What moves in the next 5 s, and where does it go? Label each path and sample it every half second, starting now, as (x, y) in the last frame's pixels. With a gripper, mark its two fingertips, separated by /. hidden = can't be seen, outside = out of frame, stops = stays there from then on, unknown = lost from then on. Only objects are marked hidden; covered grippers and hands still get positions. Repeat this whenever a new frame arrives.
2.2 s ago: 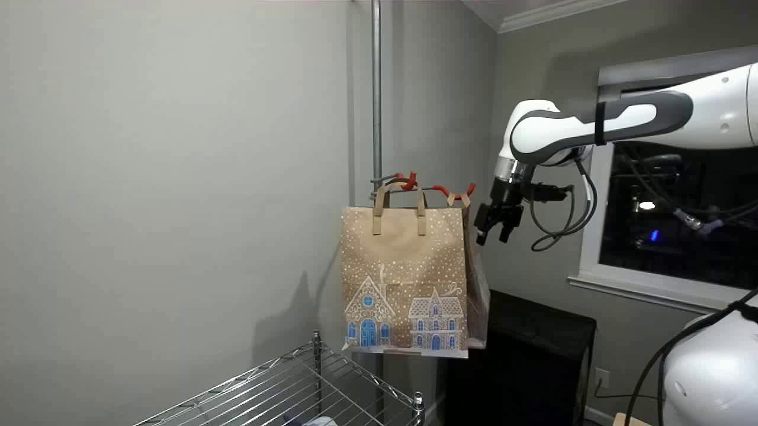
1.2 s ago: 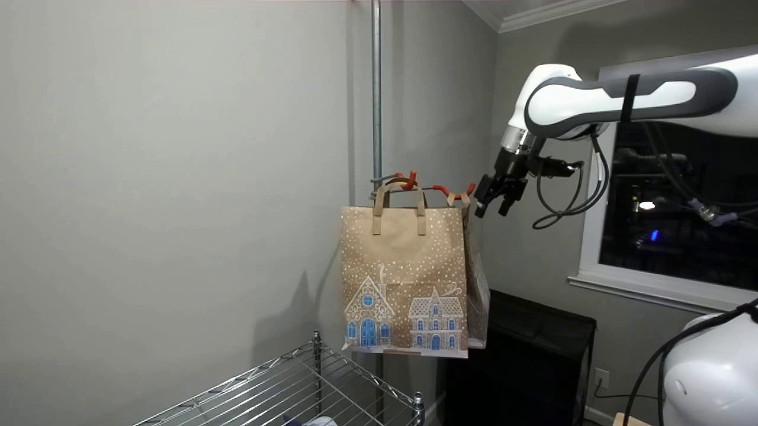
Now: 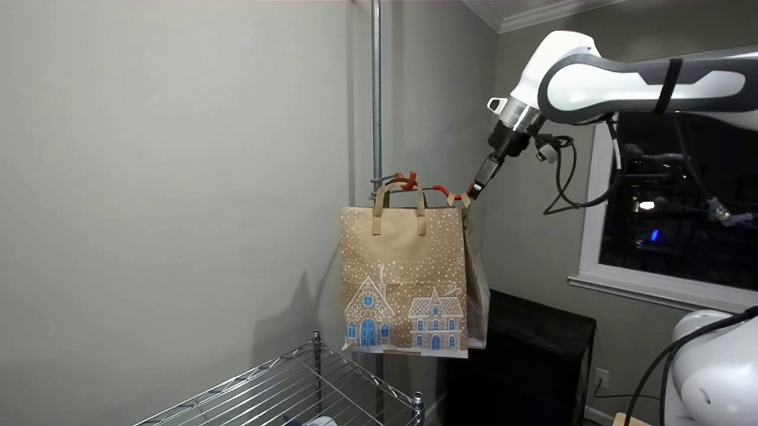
brown holiday paper bag: (404, 276) (404, 276) (404, 276) (404, 276) (404, 276) (403, 276) (401, 274) (398, 270) (396, 259) (405, 248) (403, 248)
gripper: (481, 187)/(472, 197) (462, 178)/(453, 190) (437, 190)/(432, 200) (431, 185)/(432, 194) (425, 184)/(431, 190) (414, 190)/(419, 196) (402, 193)/(406, 199) (403, 193)/(405, 196) (407, 187)/(407, 187) (411, 168)/(412, 168) (407, 167)/(407, 167)

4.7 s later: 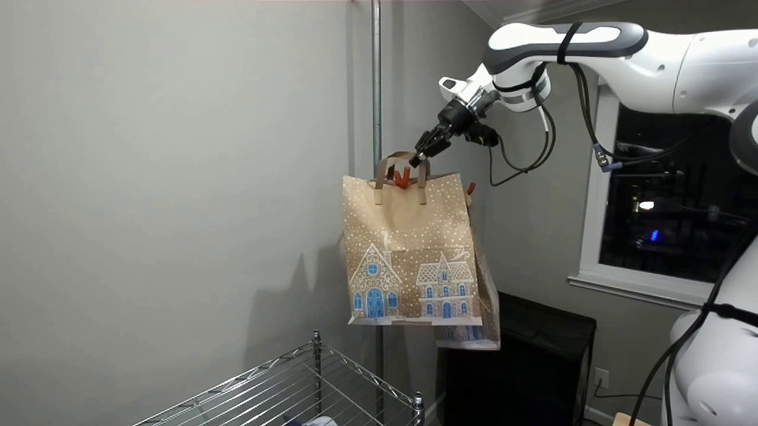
brown holiday paper bag: (410, 246) (400, 248) (398, 250) (397, 251) (399, 280) (393, 288) (377, 276) (356, 283) (336, 289) (313, 301) (295, 315)
gripper: (411, 166)/(412, 166) (403, 167)/(403, 167) (396, 160)/(397, 161) (400, 177)/(402, 177) (410, 194)/(411, 194) (409, 194)/(410, 195) (393, 183)/(394, 184) (365, 171)/(366, 171) (328, 174)/(328, 174) (305, 200)/(306, 200) (303, 219)/(304, 219)

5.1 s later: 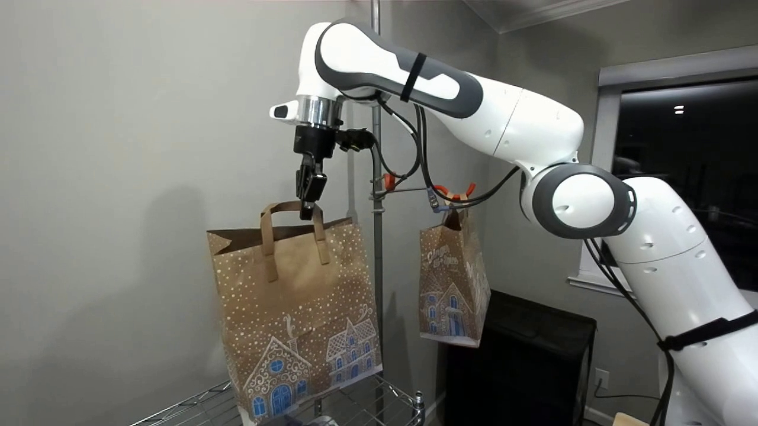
brown holiday paper bag: (296, 316) (329, 330) stops
gripper: (305, 219)/(306, 220) (321, 222)/(324, 224) (330, 207)/(341, 210) (360, 155)/(378, 156) (366, 161)/(384, 160) (372, 161)/(392, 157) (346, 154)/(371, 149) (298, 174)/(313, 167) (298, 270)/(307, 287) (349, 384)/outside outside

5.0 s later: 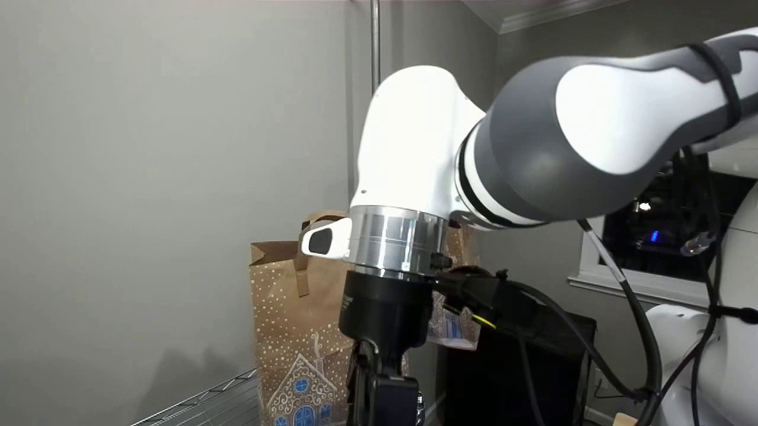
brown holiday paper bag: (329, 330) (329, 330) (329, 330) (329, 330) (329, 330) (329, 330) (329, 330) (329, 330) (314, 333) (304, 338) (290, 343)
gripper: outside outside (398, 395)/outside (447, 345)/(433, 362) (479, 323)/(455, 334) (480, 309)/(452, 315) (479, 307)/(451, 312) (444, 291)/(415, 290) (395, 300)/(364, 303) (402, 304)/(370, 315) (399, 305)/(367, 320)

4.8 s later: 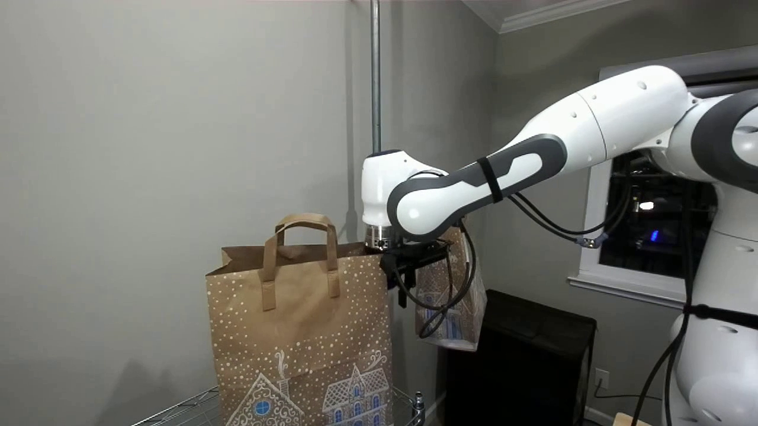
brown holiday paper bag: (302, 341) (272, 347) (249, 354) (236, 359) (226, 362) (219, 364) (214, 364) (217, 361) stops
gripper: (401, 306)/(370, 320) (387, 305)/(354, 320) (362, 305)/(327, 319) (356, 307)/(321, 323) (347, 298)/(312, 314) (330, 285)/(294, 297) (320, 280)/(280, 286) (321, 260)/(280, 257) (376, 225)/(343, 227) (415, 232)/(383, 235) (482, 251)/(449, 252)

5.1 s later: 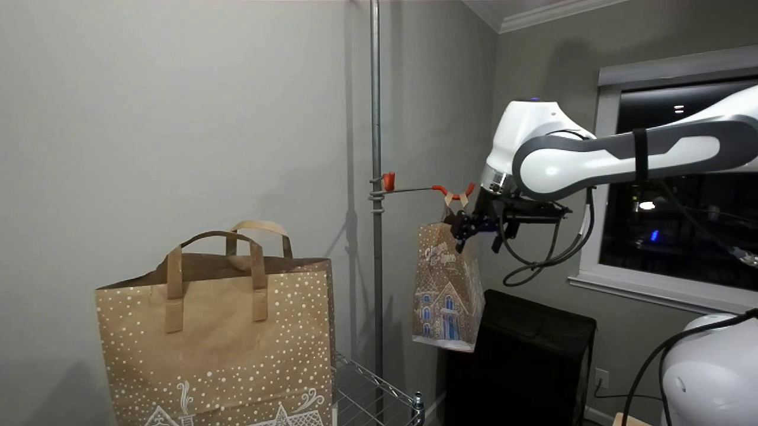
brown holiday paper bag: (448, 280) (449, 280) (449, 280) (450, 280) (450, 280) (449, 280) (450, 280) (451, 278) (456, 276) (456, 270) (476, 256)
gripper: (493, 251)/(460, 251) (514, 237)/(483, 229) (500, 225)/(472, 210) (483, 208)/(456, 192) (473, 207)/(447, 192) (468, 207)/(443, 194) (463, 205)/(438, 193) (455, 206)/(442, 199) (449, 204)/(445, 202) (451, 200)/(450, 200) (464, 181)/(463, 181)

